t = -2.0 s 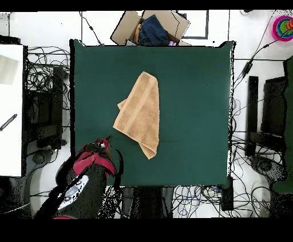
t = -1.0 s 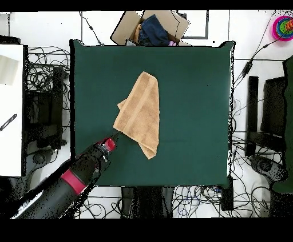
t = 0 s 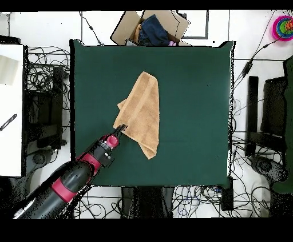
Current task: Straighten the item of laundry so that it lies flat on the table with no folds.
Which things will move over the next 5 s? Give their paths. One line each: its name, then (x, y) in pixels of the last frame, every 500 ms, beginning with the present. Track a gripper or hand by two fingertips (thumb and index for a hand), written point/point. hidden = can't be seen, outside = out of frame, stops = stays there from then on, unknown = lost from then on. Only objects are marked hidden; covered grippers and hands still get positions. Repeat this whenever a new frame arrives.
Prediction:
gripper: (120, 127)/(123, 126) (122, 127)/(125, 126) (121, 122)/(124, 121) (119, 120)/(123, 119) (118, 121)/(122, 119) (118, 121)/(122, 119) (118, 121)/(122, 119) (117, 121)/(122, 119) stops

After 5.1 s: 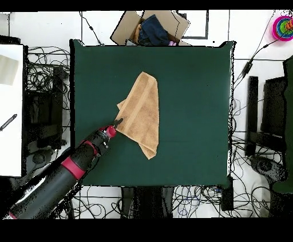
pink bowl: (285, 28) (285, 28) (285, 28) (285, 28) (287, 25) hidden hidden hidden hidden (252, 15) (251, 21)
stack of colourful cups and bowls: (287, 26) (287, 26) (287, 26) (287, 26) (289, 24) hidden hidden hidden hidden (262, 12) (258, 18)
hand on the left: outside outside outside outside outside outside outside outside outside (259, 11)/(264, 20) (262, 16)/(260, 28)
gripper: (115, 121)/(119, 120) (113, 121)/(117, 120) (109, 121)/(113, 120) (109, 121)/(114, 120) (110, 119)/(114, 118) (110, 115)/(116, 114) stops

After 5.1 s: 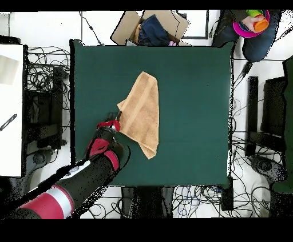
pink bowl: (250, 22) (254, 21) (257, 23) (258, 27) (253, 23) (253, 21) (255, 19) (275, 42) hidden hidden hidden
stack of colourful cups and bowls: (257, 20) (261, 18) (264, 19) (262, 24) (256, 20) (256, 16) (256, 14) (255, 12) (245, 22) (252, 27) (263, 15)
hand on the left: (262, 17)/(259, 31) (267, 14)/(262, 28) (270, 17)/(265, 32) (268, 22)/(262, 36) (260, 22)/(254, 33) (260, 13)/(255, 27) (257, 11)/(252, 23) (250, 14)/(253, 21) (244, 25)/(238, 35) (253, 29)/(245, 40) (264, 11)/(260, 24)
hand on the right: outside (271, 12)/(268, 19) outside outside (269, 19)/(272, 30) (268, 17)/(268, 25) (269, 15)/(267, 23) (280, 22)/(288, 24) outside outside (271, 13)/(273, 20)

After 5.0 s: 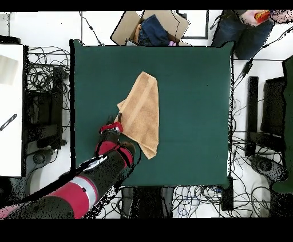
stack of colourful cups and bowls: (261, 15) (278, 13) (283, 16) (288, 19) (287, 16) hidden hidden (279, 19) (256, 23) (260, 20) (264, 21)
hand on the left: (262, 11)/(258, 24) (274, 12)/(274, 23) (281, 14)/(278, 26) (290, 22)/(288, 37) (287, 15)/(285, 27) (286, 11)/(284, 17) outside (282, 23)/(272, 31) (251, 21)/(247, 31) (254, 18)/(253, 28) (259, 24)/(258, 31)
gripper: (109, 118)/(116, 115) (109, 123)/(116, 120) (109, 128)/(116, 125) (108, 129)/(115, 127) (111, 129)/(117, 126) (113, 129)/(120, 126) (114, 129)/(121, 125) stops

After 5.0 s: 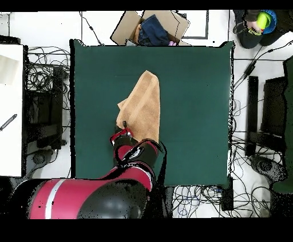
stack of colourful cups and bowls: (264, 22) (265, 16) (266, 11) hidden hidden hidden (279, 17) (271, 20) (267, 21) (265, 21) (265, 20)
hand on the left: (258, 25)/(257, 32) (266, 18)/(260, 25) outside outside outside outside (281, 15)/(277, 26) (274, 17)/(264, 27) (270, 18)/(258, 27) (269, 19)/(256, 28) (268, 17)/(256, 26)
gripper: (115, 127)/(120, 124) (115, 127)/(120, 124) (115, 126)/(120, 124) (115, 126)/(120, 124) (117, 125)/(119, 124) (118, 124)/(118, 124) (115, 124)/(122, 121) (115, 124)/(122, 121) (115, 124)/(122, 121) (117, 123)/(120, 121) (118, 122)/(119, 122)

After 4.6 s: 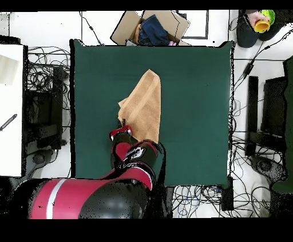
stack of colourful cups and bowls: (265, 21) (267, 19) (274, 16) hidden hidden hidden hidden hidden hidden hidden hidden
hand on the left: (268, 19)/(255, 28) (269, 17)/(258, 25) (275, 15)/(270, 23) outside outside outside outside outside outside outside outside
gripper: (118, 122)/(119, 122) (118, 122)/(119, 122) (119, 124)/(119, 123) (124, 121)/(125, 121) (145, 115)/(145, 115) (153, 118)/(153, 117) (152, 116)/(153, 116) stops

